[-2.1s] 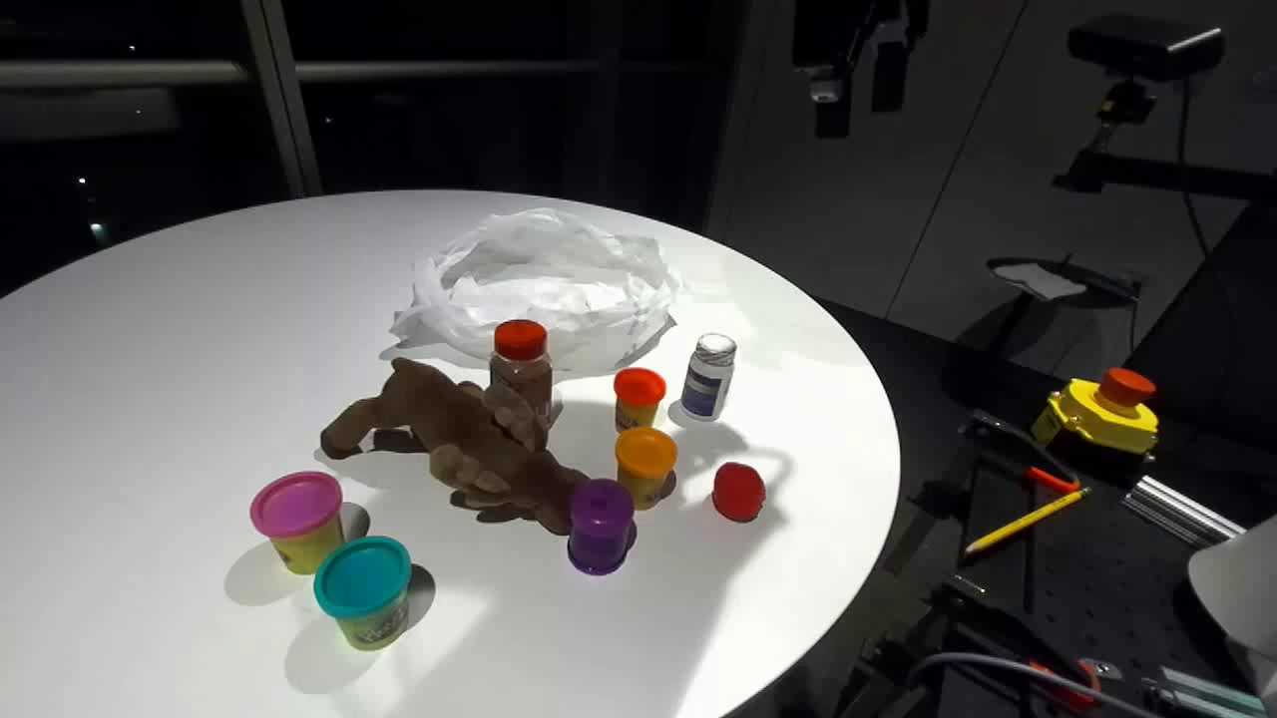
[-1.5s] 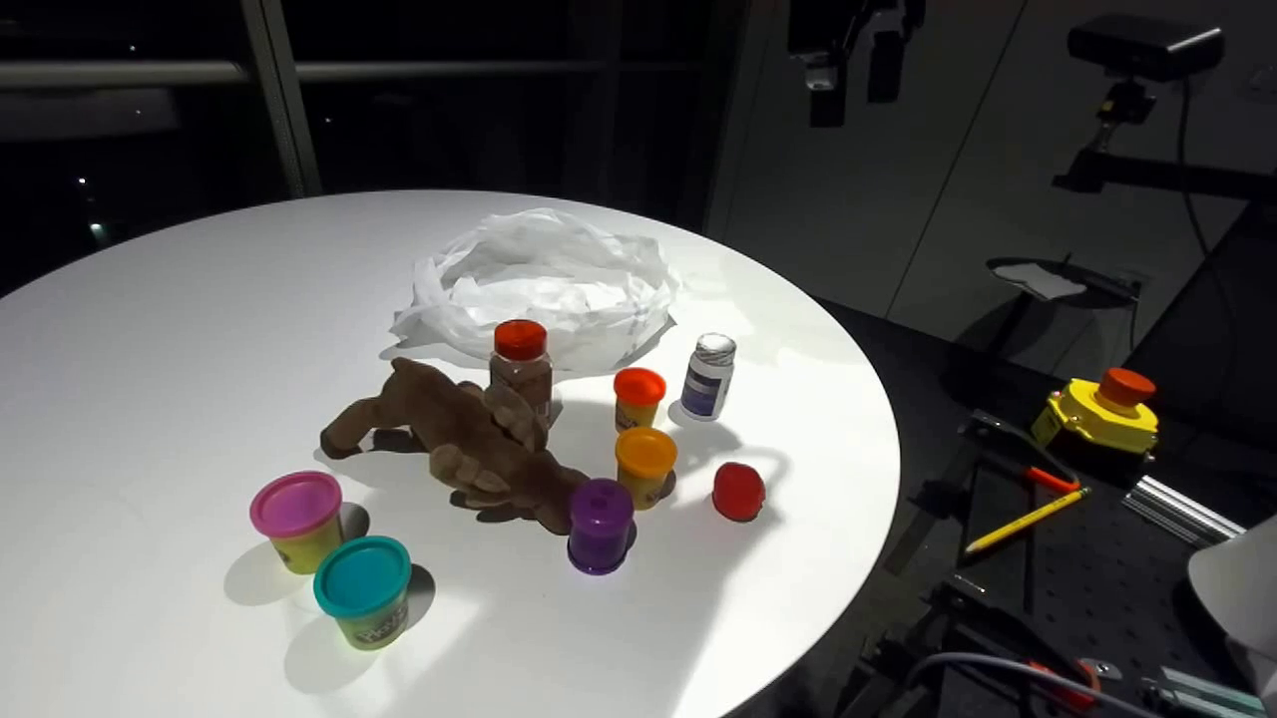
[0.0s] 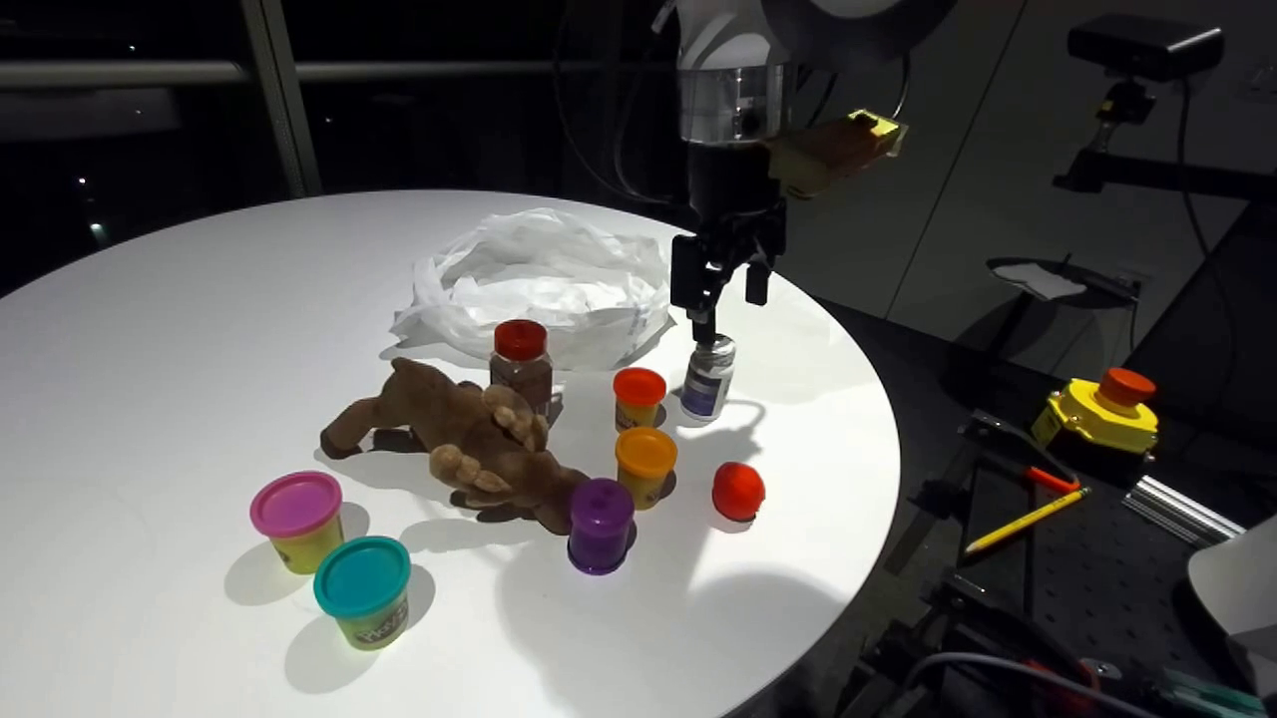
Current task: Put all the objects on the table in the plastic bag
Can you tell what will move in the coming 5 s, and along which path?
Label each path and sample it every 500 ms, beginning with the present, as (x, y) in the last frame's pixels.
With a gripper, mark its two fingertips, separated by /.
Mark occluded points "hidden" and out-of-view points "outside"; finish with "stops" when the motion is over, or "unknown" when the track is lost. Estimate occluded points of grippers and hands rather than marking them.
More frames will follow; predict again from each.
white pill bottle with blue label: (706, 377) (707, 377) (713, 374) (714, 333) (663, 259) (594, 256) (586, 299) stops
gripper: (753, 303)/(707, 340) (748, 319)/(703, 355) (740, 343)/(716, 366) (745, 333)/(724, 350) (683, 198)/(651, 208) (606, 238)/(571, 245) (609, 285)/(576, 293) (617, 286)/(580, 293) (609, 220)/(530, 227) (582, 241)/(491, 262) (562, 304)/(478, 340)

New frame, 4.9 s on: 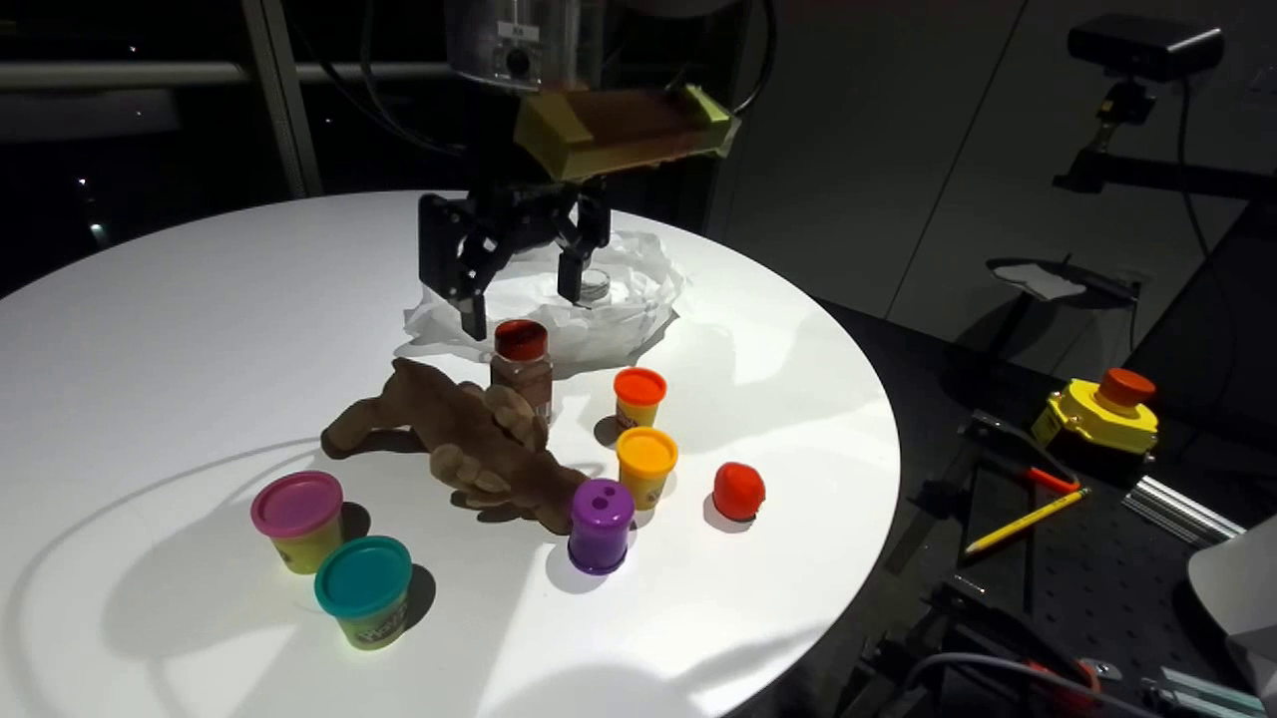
spice jar with red lid: (521, 375) (521, 375) (522, 336) (523, 295) (503, 231) (519, 254) (529, 271) (535, 286) stops
gripper: (564, 297)/(479, 332) (563, 320)/(486, 354) (553, 338)/(512, 357) (561, 297)/(518, 316) (519, 163)/(469, 170) (544, 210)/(501, 215) (549, 253)/(509, 258) (557, 270)/(518, 276) (569, 246)/(505, 253) (660, 195)/(578, 219) (681, 271)/(608, 301)

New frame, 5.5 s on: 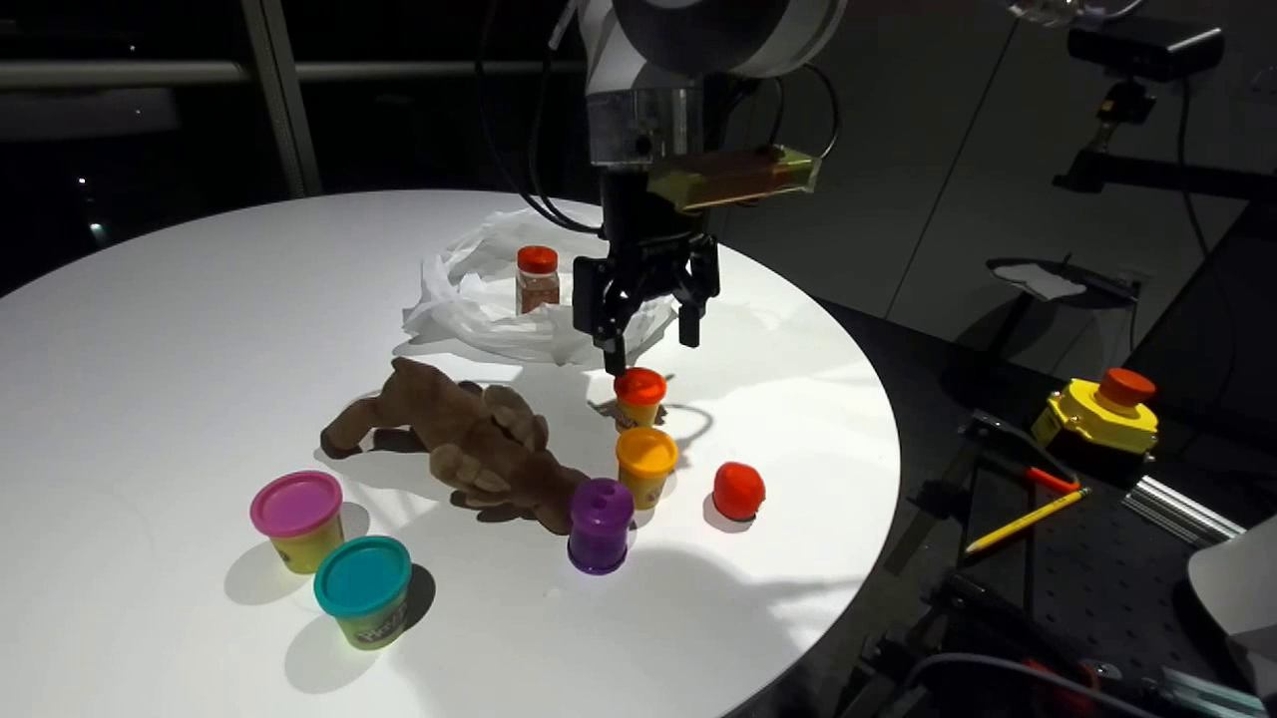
small play-doh tub with red lid: (638, 399) (638, 399) (638, 399) (643, 391) (641, 305) (614, 203) (577, 229) (567, 256) (574, 261) stops
gripper: (687, 345)/(621, 374) (686, 362)/(621, 388) (673, 374)/(610, 399) (658, 393)/(623, 409) (659, 292)/(622, 301) (631, 199)/(591, 199) (599, 231)/(561, 231) (586, 257)/(550, 254) (605, 267)/(564, 263) (612, 207)/(547, 199) (660, 195)/(588, 198)

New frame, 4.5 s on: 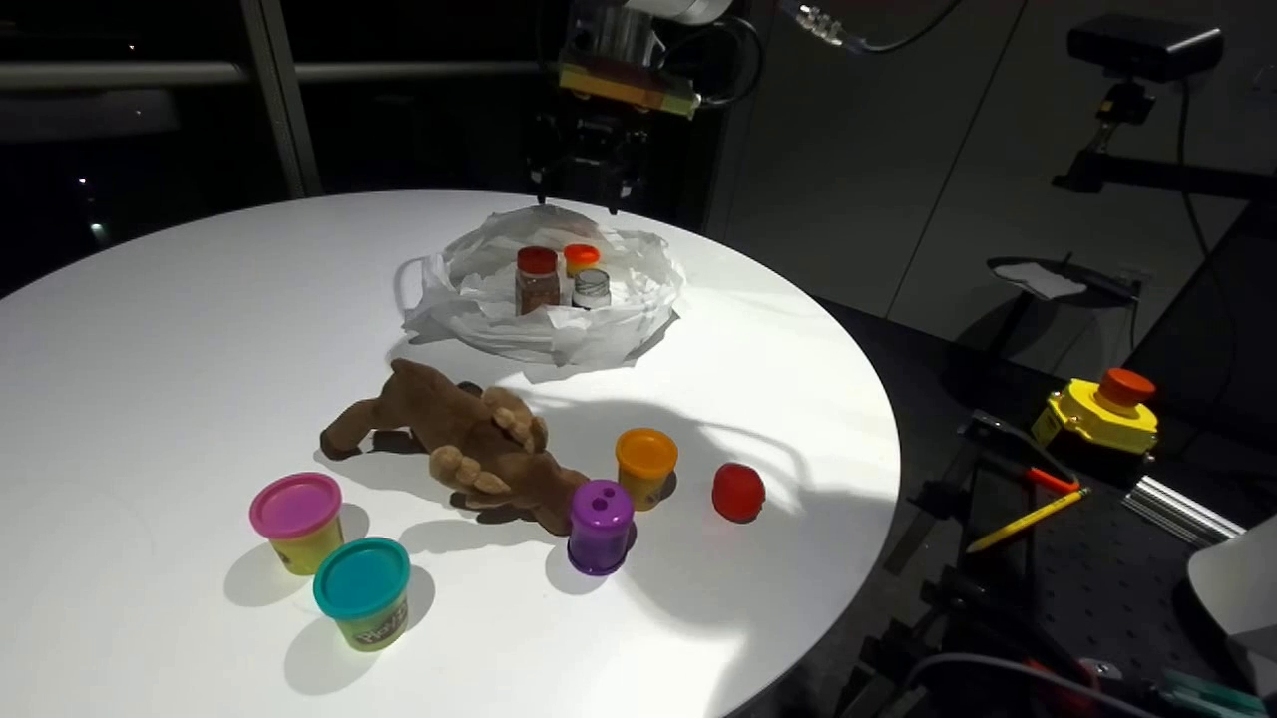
small play-doh tub with orange lid: (645, 467) (645, 467) (645, 467) (645, 467) (645, 467) (645, 467) (645, 467) (651, 462) (633, 391) (568, 226) (541, 167)
gripper: (611, 212)/(546, 203) (656, 192)/(584, 193) (695, 294)/(628, 329) (708, 408)/(653, 473) (694, 427)/(645, 495) (704, 420)/(674, 493) (681, 425)/(654, 498) (663, 417)/(637, 478) (668, 420)/(652, 457) (598, 227)/(561, 244) (560, 152)/(518, 151)

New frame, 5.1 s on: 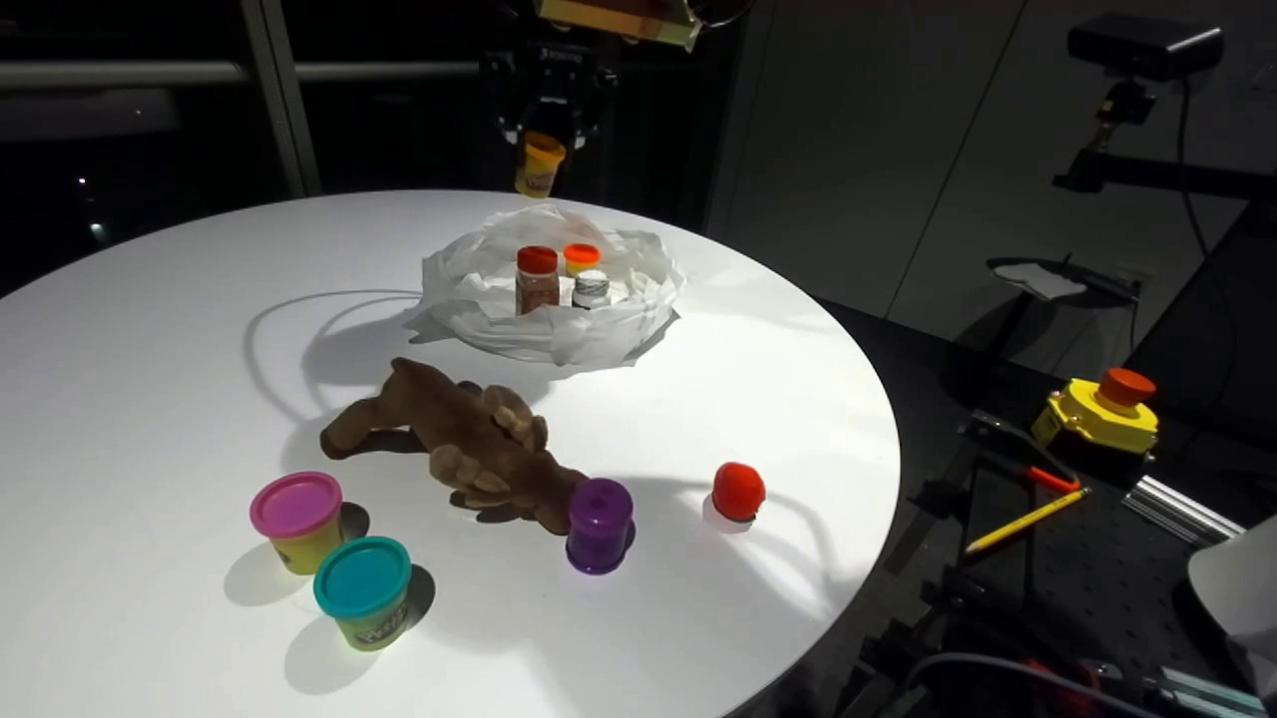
small play-doh tub with orange lid: (539, 166) (524, 216) (533, 253) (540, 262) stops
gripper: (562, 166)/(521, 165) (547, 217)/(509, 217) (554, 256)/(519, 258) (565, 237)/(514, 238) (542, 163)/(467, 159) (574, 201)/(491, 223) (648, 318)/(593, 380) (693, 464)/(663, 563) (666, 479)/(635, 580) (639, 450)/(602, 537) (625, 461)/(583, 543)

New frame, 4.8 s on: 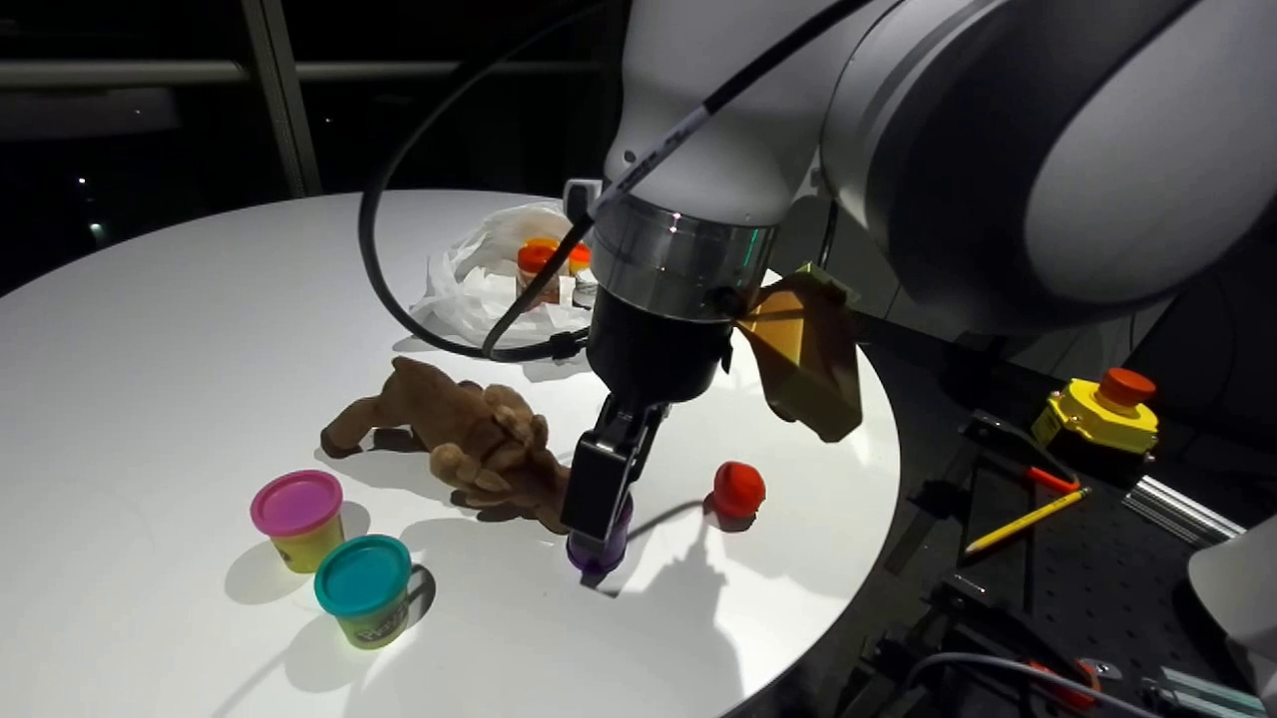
purple plastic shaker cup: (599, 527) (602, 519) (603, 473) (599, 269) (616, 215) (618, 223) (614, 249) (610, 268) (605, 278) stops
brown plush moose: (461, 443) (461, 443) (453, 417) (449, 408) stops
gripper: (630, 459)/(590, 544) (612, 480)/(583, 534) (608, 440)/(580, 477) (607, 239)/(570, 261) (631, 181)/(598, 196) (626, 206)/(594, 214) (631, 240)/(600, 245) (626, 257)/(596, 259) (629, 247)/(577, 248) (675, 203)/(610, 206) (761, 241)/(688, 262)

